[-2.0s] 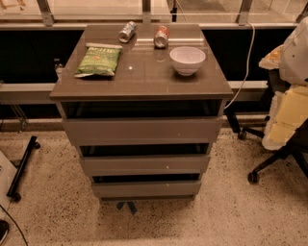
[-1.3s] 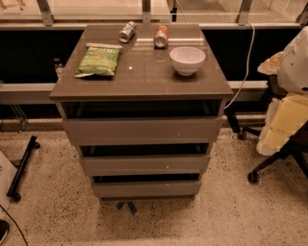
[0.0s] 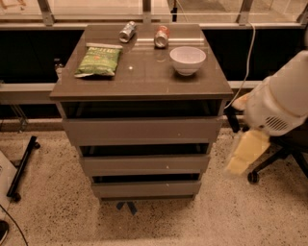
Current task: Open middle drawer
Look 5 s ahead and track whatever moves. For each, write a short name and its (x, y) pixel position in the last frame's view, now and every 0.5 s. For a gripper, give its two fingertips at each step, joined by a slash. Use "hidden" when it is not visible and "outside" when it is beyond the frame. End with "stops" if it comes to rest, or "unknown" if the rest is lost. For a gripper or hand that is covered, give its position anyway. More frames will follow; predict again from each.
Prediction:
robot gripper: (230, 173)/(233, 104) (203, 190)/(212, 131) (194, 195)/(205, 139) (183, 198)/(199, 149) (180, 194)/(196, 152) (178, 190)/(195, 153) (175, 191)/(193, 155) (172, 186)/(189, 155) (169, 182)/(188, 151) (169, 178)/(188, 150) (168, 174)/(187, 149)

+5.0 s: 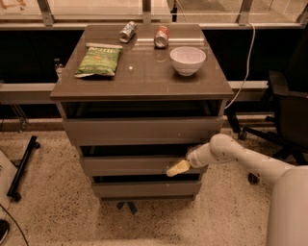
gray drawer: (145, 160) (145, 162) (144, 164) (144, 165) (144, 166) (144, 166) (144, 168) (144, 177) stops
robot gripper: (168, 174)/(187, 149) (170, 171)/(186, 153) (175, 168)/(183, 157) (172, 175)/(184, 156) (168, 183)/(184, 156) (171, 186)/(183, 162) (175, 185)/(181, 170) (179, 195)/(182, 183) (178, 202)/(183, 184) (176, 208)/(185, 183) (176, 218)/(187, 187)

